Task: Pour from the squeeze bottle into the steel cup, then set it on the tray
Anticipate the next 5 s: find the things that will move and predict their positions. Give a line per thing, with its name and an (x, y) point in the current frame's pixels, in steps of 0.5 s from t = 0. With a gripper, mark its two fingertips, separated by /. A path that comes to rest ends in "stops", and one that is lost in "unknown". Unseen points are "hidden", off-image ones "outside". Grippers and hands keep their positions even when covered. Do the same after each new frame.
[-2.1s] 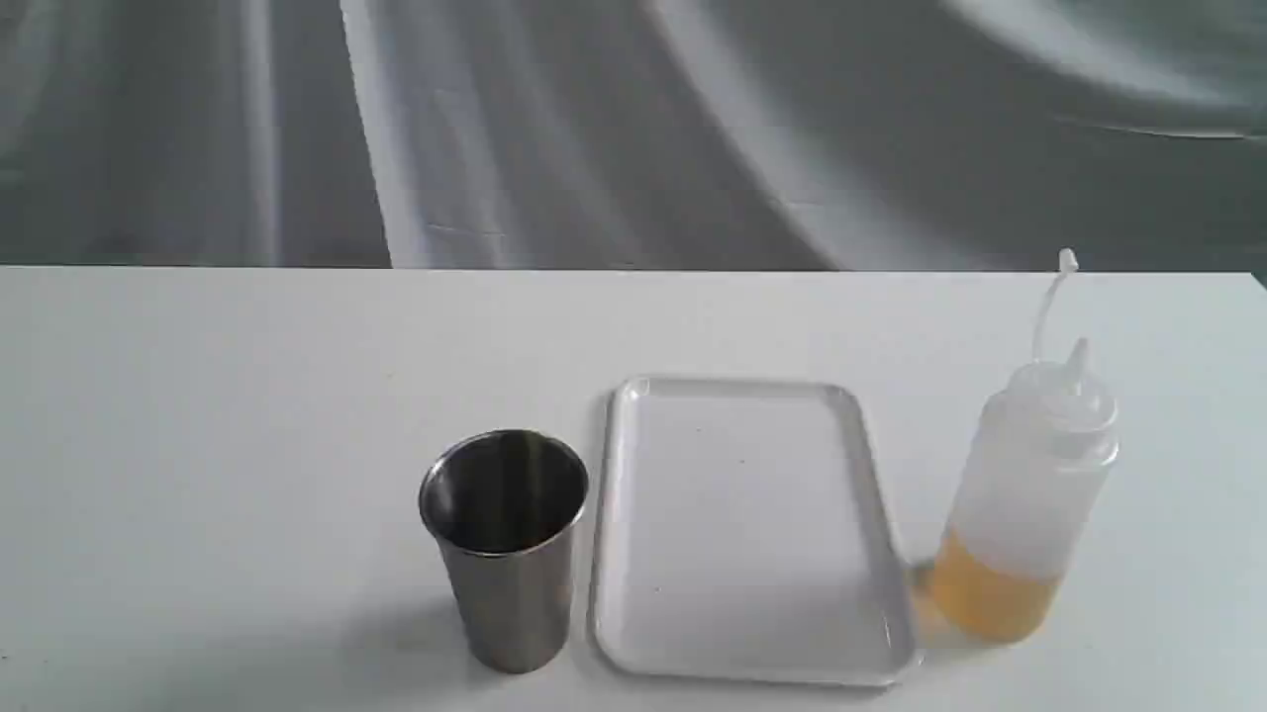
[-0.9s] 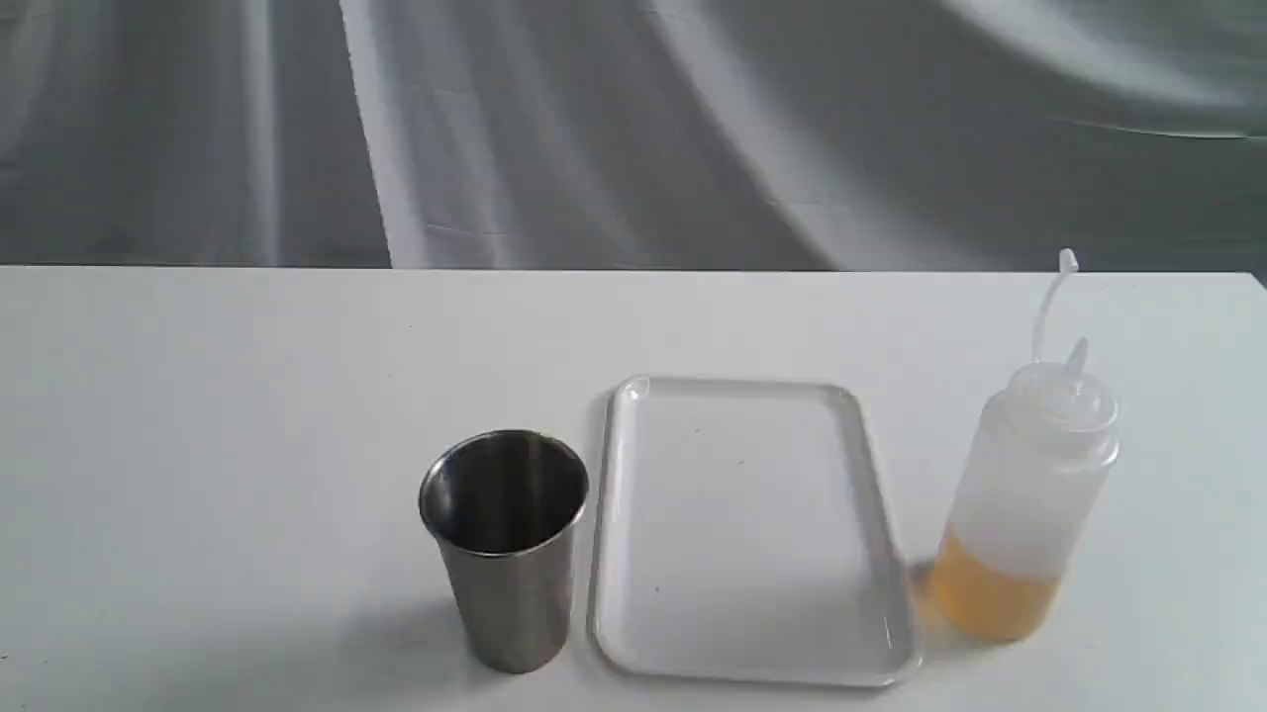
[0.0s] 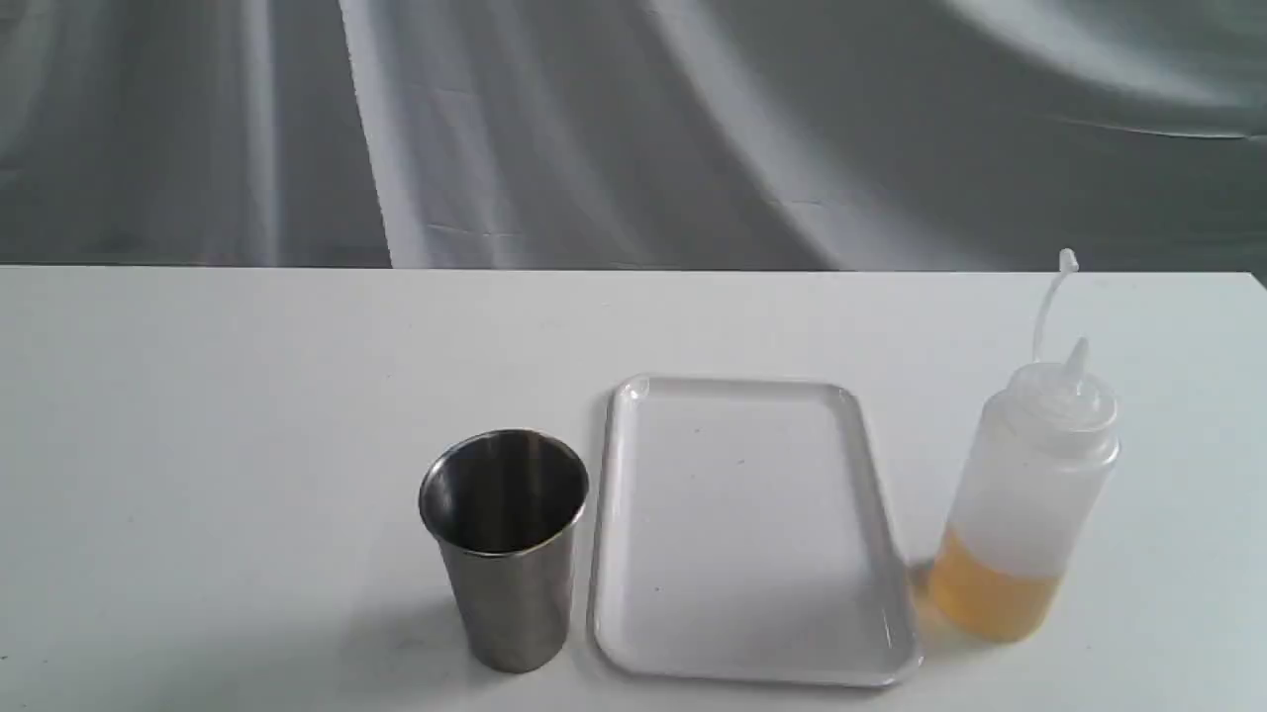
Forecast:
robot's right gripper: outside outside outside outside outside (1199, 420)/(1199, 420) (1070, 537)/(1237, 475) (1044, 606)/(1236, 525) (962, 634)/(1127, 560) (985, 609)/(1157, 544) (969, 580)/(1139, 524)

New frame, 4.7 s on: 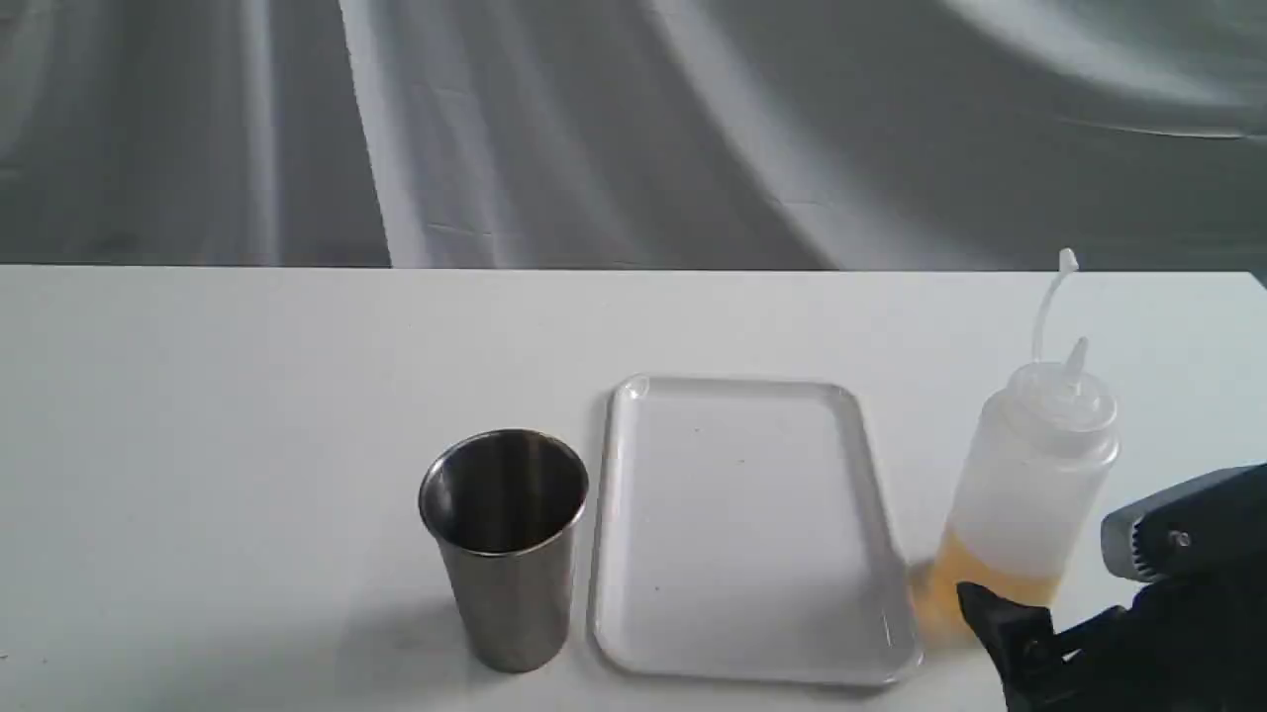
translucent squeeze bottle with amber liquid: (1026, 498) (1026, 498) (1026, 498) (1026, 498) (1027, 498) (1028, 498) (1033, 494) (1084, 397) (1145, 266) (1180, 100) (1241, 77)
robot's right gripper: (977, 596)/(1147, 532) (969, 591)/(1138, 541) (959, 585)/(1125, 545) (948, 584)/(1110, 548) (934, 556)/(1092, 523) (923, 530)/(1077, 500) (928, 508)/(1062, 484) (951, 510)/(1056, 491) (1022, 310)/(1153, 289) (1082, 81)/(1238, 37) (1170, 21)/outside

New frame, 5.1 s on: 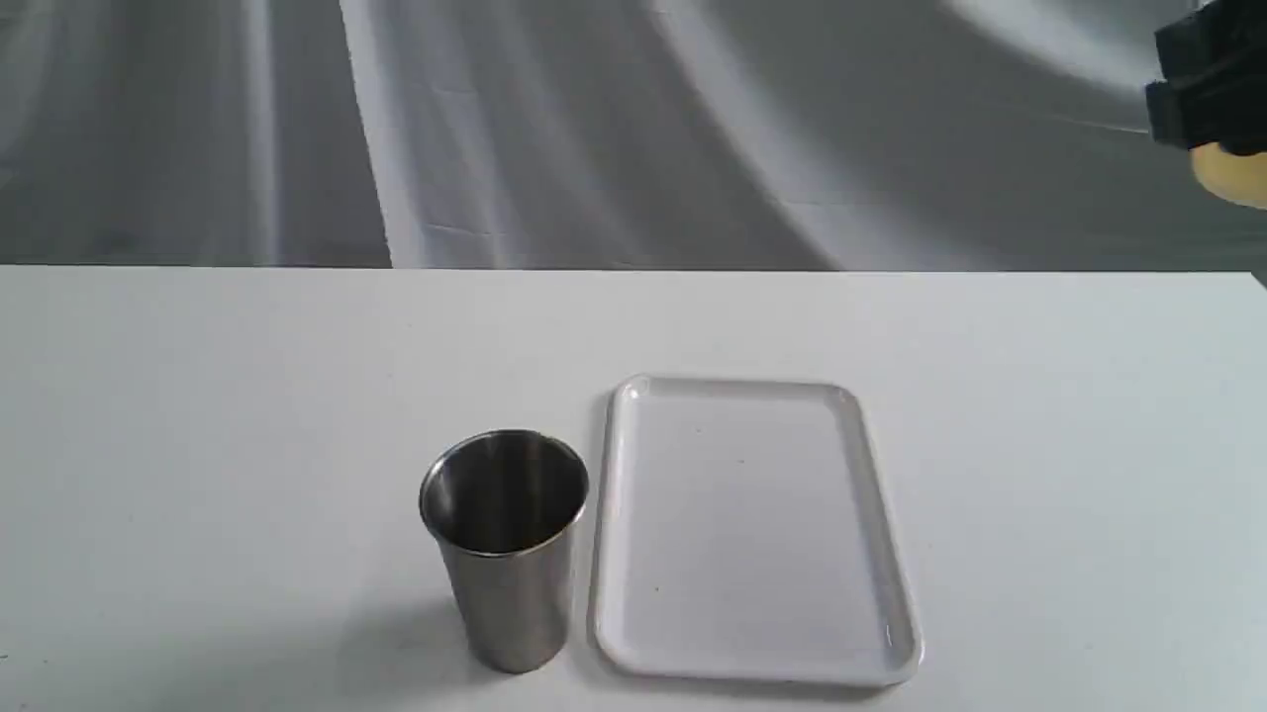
translucent squeeze bottle with amber liquid: (1255, 79) (1009, 213) (830, 338) (752, 368) (737, 347) (744, 348) (756, 360) (768, 374) stops
robot's right gripper: (1183, 27)/outside (976, 266)/(1100, 175) (812, 438)/(895, 346) (752, 461)/(812, 362) (754, 405)/(806, 302) (797, 458)/(820, 346) (783, 407)/(793, 293) (797, 413)/(800, 300) (798, 413)/(799, 300) (818, 405)/(800, 293) (819, 405)/(790, 295)

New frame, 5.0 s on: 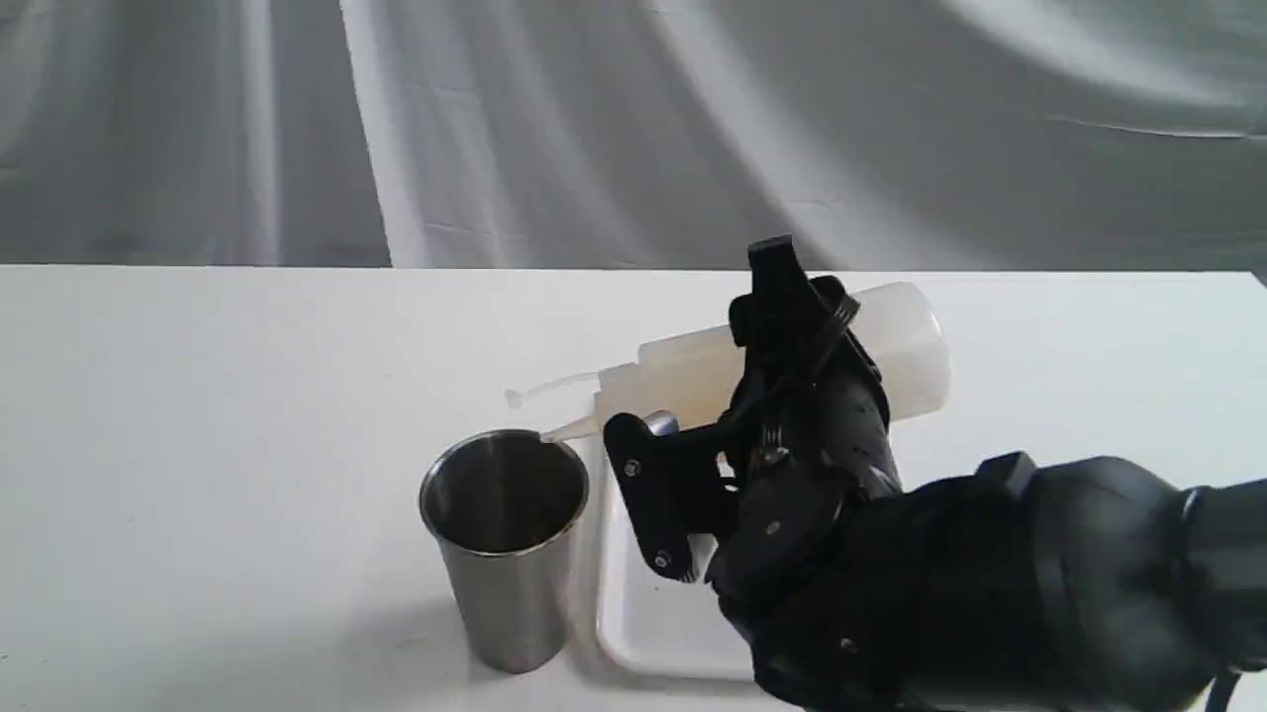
translucent squeeze bottle with amber liquid: (772, 368) (768, 370) (752, 333) (751, 322) (752, 321) (751, 320) (753, 318) (758, 318) (774, 354) (778, 356) (911, 208)
robot's right gripper: (819, 405)/(790, 295) (815, 406)/(779, 298) (798, 356)/(753, 250) (804, 350)/(751, 248) (805, 350)/(751, 248) (804, 349)/(749, 247) (799, 351)/(758, 243) (802, 349)/(780, 237) (817, 394)/(808, 282) (786, 399)/(832, 294) (864, 265)/(979, 189)

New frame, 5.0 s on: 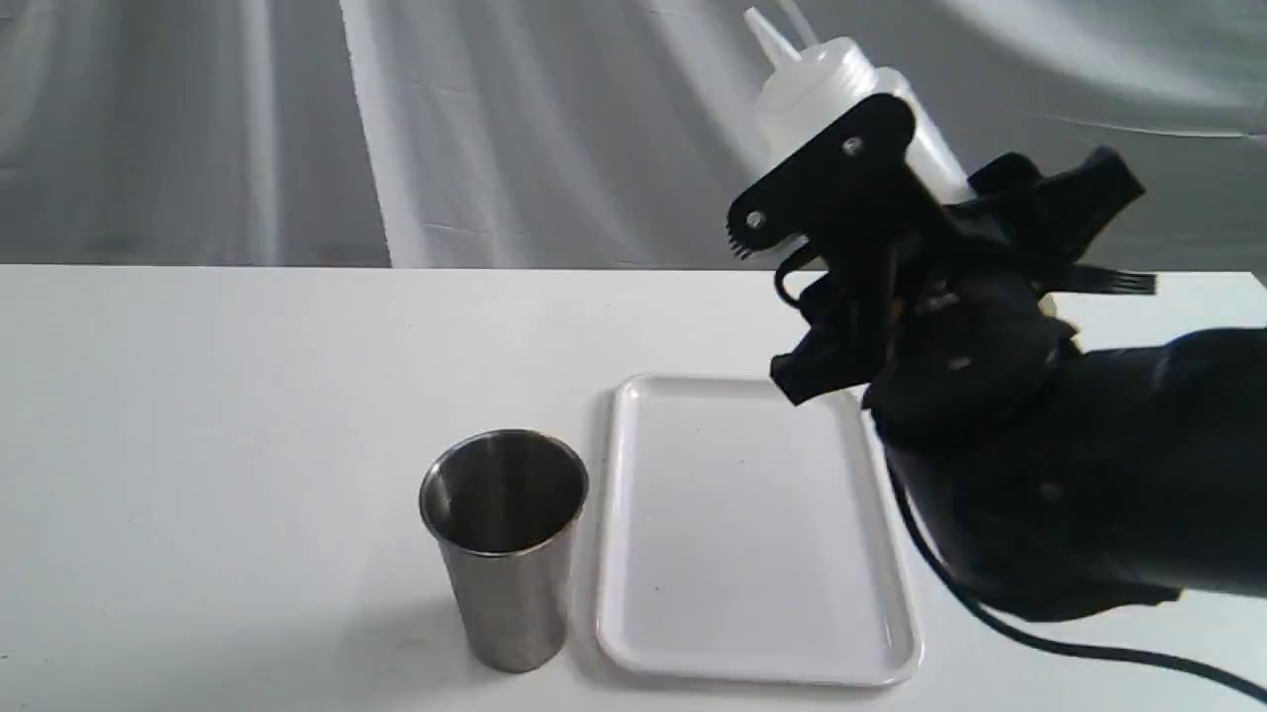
translucent squeeze bottle with amber liquid: (911, 208) (1049, 148) (1006, 150) (1006, 156) (952, 129) (927, 159) (878, 256) (807, 331) (762, 357) (737, 380) (730, 412)
robot's right gripper: (864, 265)/(979, 189) (958, 192)/(1108, 158) (886, 205)/(1023, 202) (937, 217)/(1067, 251) (833, 147)/(950, 126) (833, 207)/(950, 164) (770, 309)/(870, 265) (720, 382)/(809, 335) (678, 386)/(760, 338) (658, 418)/(735, 368) (659, 436)/(735, 385)

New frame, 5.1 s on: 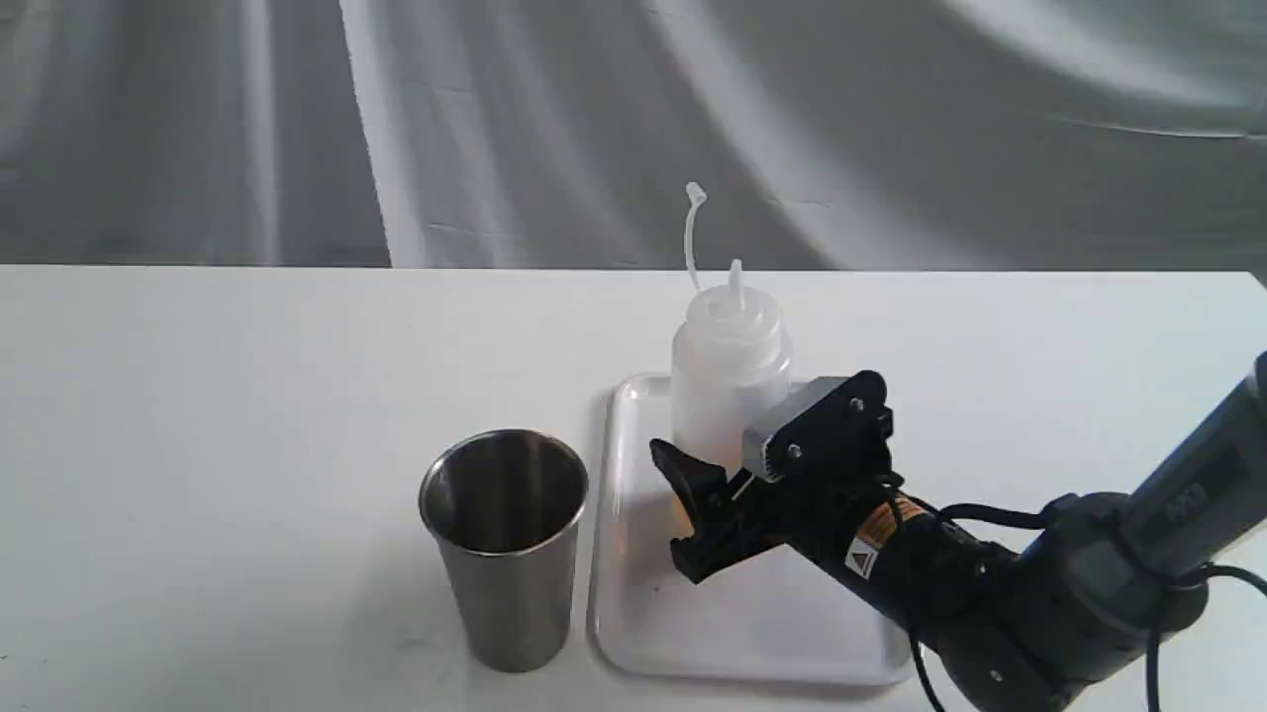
robot's right gripper: (660, 446)/(736, 395) (662, 464)/(736, 413) (669, 459)/(745, 411) (680, 459)/(757, 413) (676, 461)/(761, 411) (663, 470)/(772, 409) (680, 477)/(799, 411) (714, 496)/(844, 414) (795, 474)/(921, 379) (1021, 415)/(1022, 414) outside

